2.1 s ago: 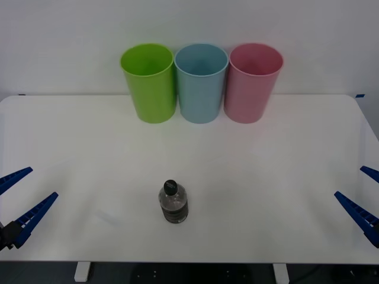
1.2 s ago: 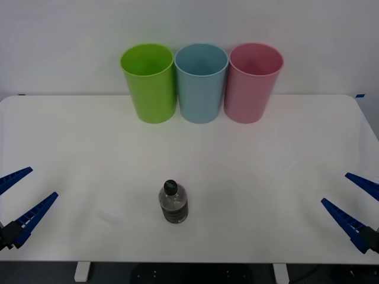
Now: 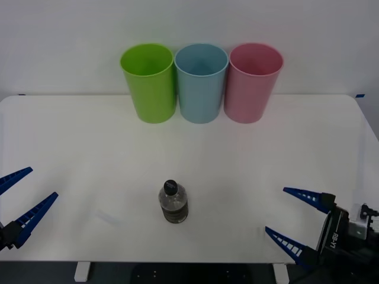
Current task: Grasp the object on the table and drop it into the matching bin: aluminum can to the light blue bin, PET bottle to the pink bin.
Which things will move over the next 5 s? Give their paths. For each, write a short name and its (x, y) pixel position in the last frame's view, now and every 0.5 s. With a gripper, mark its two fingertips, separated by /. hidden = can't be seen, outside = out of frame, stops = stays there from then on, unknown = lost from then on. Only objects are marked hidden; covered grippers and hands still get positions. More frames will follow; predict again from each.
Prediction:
PET bottle with dark label: (174, 203) (174, 203) (174, 203) (174, 203) (174, 203) (174, 203) (174, 203) (174, 201) (176, 196) (179, 191) (186, 173)
robot's right gripper: (272, 226)/(289, 190) (243, 228)/(259, 191) (222, 229)/(237, 193) (206, 229)/(221, 193) (190, 231)/(206, 195) (176, 227)/(192, 193) (166, 219)/(183, 186) (158, 216)/(176, 184) (163, 206)/(172, 191) (166, 199)/(170, 191) (173, 181)/(178, 174)

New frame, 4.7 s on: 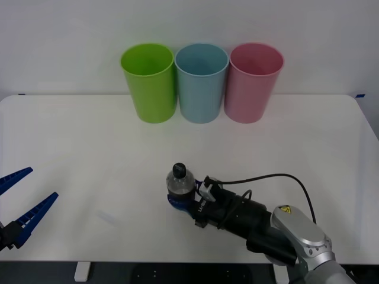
PET bottle with dark label: (181, 186) (192, 161) (211, 127) (236, 85) (259, 41) (271, 15) (273, 11) (271, 17) (260, 43) (247, 73) (243, 84)
robot's right gripper: (169, 192)/(174, 185) (178, 168)/(183, 162) (195, 134)/(201, 129) (214, 94)/(221, 91) (238, 51)/(244, 49) (252, 16)/(259, 15) (258, 15)/(265, 13) (258, 20)/(265, 18) (253, 21)/(269, 17) (242, 23)/(275, 14) (235, 27)/(268, 17)

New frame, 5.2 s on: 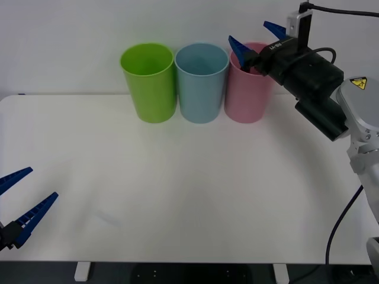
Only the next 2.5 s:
robot's right gripper: (231, 36)/(263, 23) (233, 64)/(263, 48) (246, 103)/(272, 82) (263, 141)/(286, 117) (278, 178)/(299, 147) (283, 195)/(301, 161)

